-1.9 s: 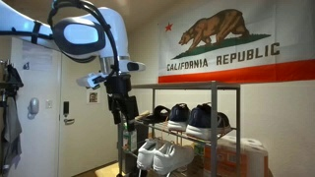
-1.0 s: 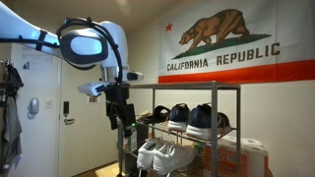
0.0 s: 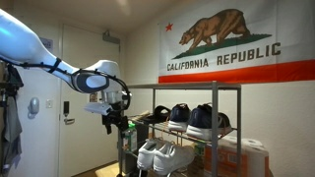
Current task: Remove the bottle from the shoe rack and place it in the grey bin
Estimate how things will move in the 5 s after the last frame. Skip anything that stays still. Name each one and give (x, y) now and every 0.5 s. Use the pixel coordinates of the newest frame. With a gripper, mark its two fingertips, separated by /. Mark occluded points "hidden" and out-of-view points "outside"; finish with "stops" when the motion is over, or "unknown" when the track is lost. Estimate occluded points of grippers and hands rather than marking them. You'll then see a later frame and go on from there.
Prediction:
gripper: (123, 137)/(110, 134) (123, 130)/(112, 126) (122, 129)/(113, 125) (126, 127)/(117, 124) (129, 125)/(120, 123) (129, 126)/(120, 124) (131, 128)/(123, 126) (134, 128)/(128, 127) stops

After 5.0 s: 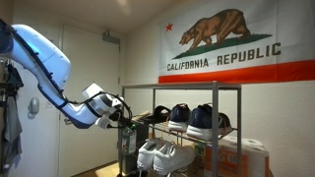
clear bottle with green cap: (129, 140) (121, 141) (111, 136) (108, 132) (105, 128) (104, 123) (112, 115) (121, 108) (125, 105) hidden hidden
gripper: (134, 129)/(128, 127) (127, 130)/(122, 128) (118, 123)/(113, 123) (108, 117)/(102, 117) (104, 115)/(97, 115) (110, 113)/(104, 113) (118, 106)/(111, 106) (124, 97)/(117, 98) (127, 97)/(120, 98) (128, 99)/(119, 101) (129, 102)/(120, 103)

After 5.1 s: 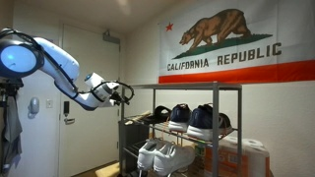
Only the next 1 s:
gripper: (129, 104)/(120, 105) (125, 104)/(116, 104) (119, 103)/(109, 103)

